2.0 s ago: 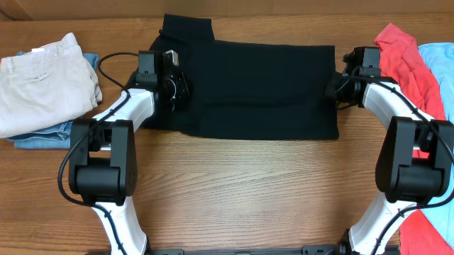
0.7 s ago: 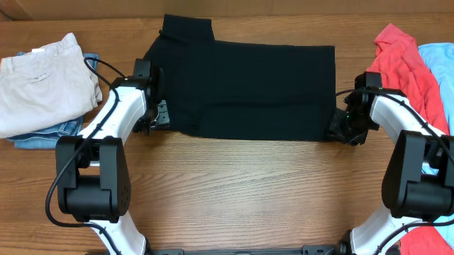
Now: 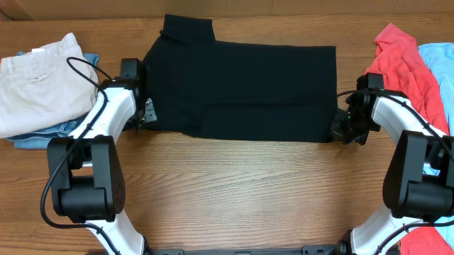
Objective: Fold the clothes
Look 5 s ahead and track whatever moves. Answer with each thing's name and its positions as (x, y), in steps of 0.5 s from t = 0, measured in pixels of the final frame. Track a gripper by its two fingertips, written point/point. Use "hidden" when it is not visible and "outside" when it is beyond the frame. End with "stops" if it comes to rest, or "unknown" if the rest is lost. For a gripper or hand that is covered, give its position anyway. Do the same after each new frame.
black t-shirt: (234, 86) (236, 89) (236, 100) (235, 112) (235, 123) stops
robot's left gripper: (129, 125)/(143, 121) (135, 124)/(141, 122) (130, 145)/(133, 144) (134, 172)/(134, 172) (128, 168)/(136, 165) (113, 145)/(134, 136) (122, 73)/(148, 69) (147, 74)/(163, 71) (161, 74)/(175, 72) (155, 70)/(169, 68) (162, 72)/(162, 72)
robot's right gripper: (333, 138)/(333, 138) (335, 141)/(335, 141) (341, 146)/(341, 146) (347, 169)/(347, 170) (348, 169)/(349, 170) (355, 147)/(366, 154) (356, 138)/(370, 146) (356, 138)/(370, 145) (356, 137)/(370, 144) stops

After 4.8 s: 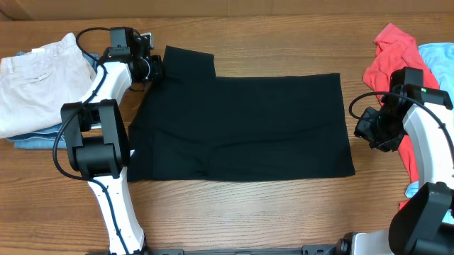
black t-shirt: (236, 123) (236, 124) (238, 126) (238, 126) (238, 126) (238, 126) (240, 128) (240, 138) (240, 145) (239, 150) (240, 151)
robot's left gripper: (159, 70)/(164, 69) (167, 75)/(167, 75) (160, 56)/(160, 56) (161, 58)/(161, 58) (160, 60)/(160, 60) (160, 60)/(160, 60) (154, 70)/(154, 70) (142, 93)/(142, 93) (142, 113)/(142, 113) (146, 126)/(146, 126) (149, 147)/(149, 147)
robot's right gripper: (356, 136)/(370, 143) (359, 120)/(368, 125) (343, 65)/(358, 70) (329, 72)/(343, 76) (328, 75)/(340, 79) (334, 79)/(334, 79) (342, 82)/(342, 82) (355, 99)/(355, 99) (363, 124)/(363, 124) (363, 141)/(363, 141) (360, 151)/(361, 152)

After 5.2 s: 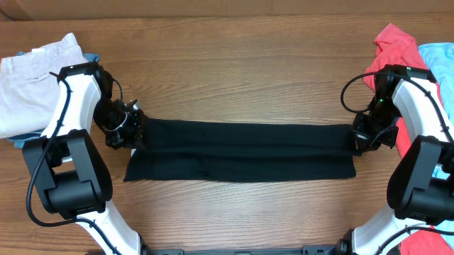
black t-shirt: (240, 152) (240, 152) (240, 152) (240, 152) (240, 152) (240, 152) (247, 149) (253, 146) (240, 148) (232, 148) (229, 149)
robot's left gripper: (150, 148)/(150, 148) (147, 148)/(147, 148) (136, 164)/(146, 160) (136, 156)/(143, 152) (138, 153)/(146, 149) (138, 152)/(147, 149) (140, 151)/(145, 149) (134, 138)/(141, 135) stops
robot's right gripper: (360, 152)/(360, 152) (360, 151)/(360, 151) (358, 150)/(362, 152) (355, 151)/(366, 155) (347, 149)/(362, 155) (335, 152)/(347, 157) (338, 152)/(338, 152) (358, 129)/(359, 129) (291, 128)/(292, 127) (255, 131)/(255, 131) (252, 134)/(253, 134)

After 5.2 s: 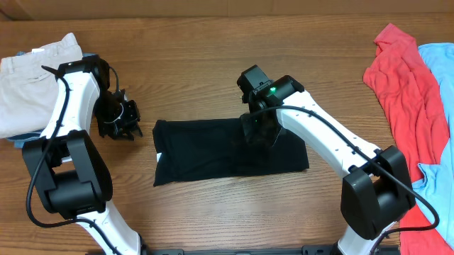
black t-shirt: (229, 149) (229, 149) (229, 149) (229, 149) (229, 149) (230, 148) (232, 148) (205, 145) (167, 130) (182, 133) (189, 136)
robot's left gripper: (135, 139)/(142, 135) (135, 142)/(145, 137) (140, 141)/(150, 137) (139, 142)/(151, 136) (147, 137)/(161, 132) (158, 152)/(175, 150) (166, 157)/(171, 156) (148, 151)/(148, 151) (106, 107)/(107, 107) (160, 105)/(160, 105) (189, 115)/(191, 115)
robot's right gripper: (250, 141)/(260, 139) (250, 140)/(260, 138) (260, 152)/(266, 151) (243, 164)/(248, 162) (253, 140)/(259, 138) (262, 136)/(269, 135) (263, 136)/(270, 135) (266, 135)/(272, 134) (275, 130)/(282, 129) stops

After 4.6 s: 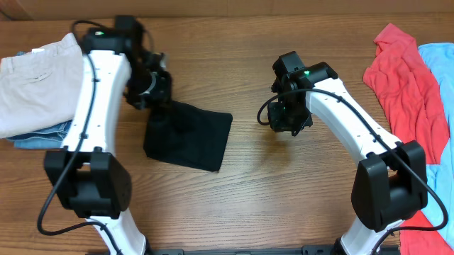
black t-shirt: (188, 135) (190, 136) (191, 136) (193, 135) (193, 135) (193, 135) (193, 135) (193, 135) (192, 135) (195, 136) (198, 137)
robot's left gripper: (170, 107)/(170, 107) (190, 119)/(192, 119) (197, 135)/(198, 135) (203, 134)/(216, 136) (183, 116)/(196, 118) (148, 90)/(166, 89) (149, 84)/(167, 83) (157, 92)/(173, 92) (159, 101)/(173, 102) (154, 126)/(163, 127) (153, 151)/(160, 151)
robot's right gripper: (275, 130)/(283, 130) (276, 131)/(283, 131) (275, 131)/(283, 131) (276, 132)/(283, 131) (267, 135)/(275, 134) (215, 147)/(227, 142) (215, 131)/(224, 129) (203, 157)/(210, 155) (205, 175)/(211, 174) (230, 149)/(236, 150) (242, 125)/(249, 124)

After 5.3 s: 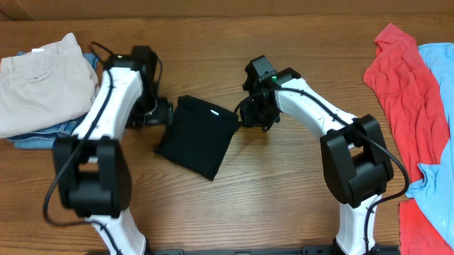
black t-shirt: (198, 137) (198, 137) (198, 137) (179, 128) (134, 110) (79, 92) (55, 86) (53, 89) (51, 90) (49, 90) (43, 91)
robot's left gripper: (139, 127)/(168, 124) (164, 102)/(189, 102) (190, 109)/(200, 108) (185, 111)/(185, 110) (102, 71)/(103, 71) (50, 63)/(52, 63) (32, 62)/(33, 62) (21, 62)/(22, 62) outside/(20, 79) (6, 67)/(41, 48) (108, 68)/(147, 66)
robot's right gripper: (244, 126)/(251, 125) (245, 128)/(253, 127) (245, 129)/(253, 128) (251, 129)/(259, 128) (287, 101)/(295, 101) (289, 103)/(298, 104) (289, 104)/(298, 105) (289, 105)/(298, 105) (290, 106)/(298, 107) (280, 103)/(307, 106) (277, 84)/(310, 85)

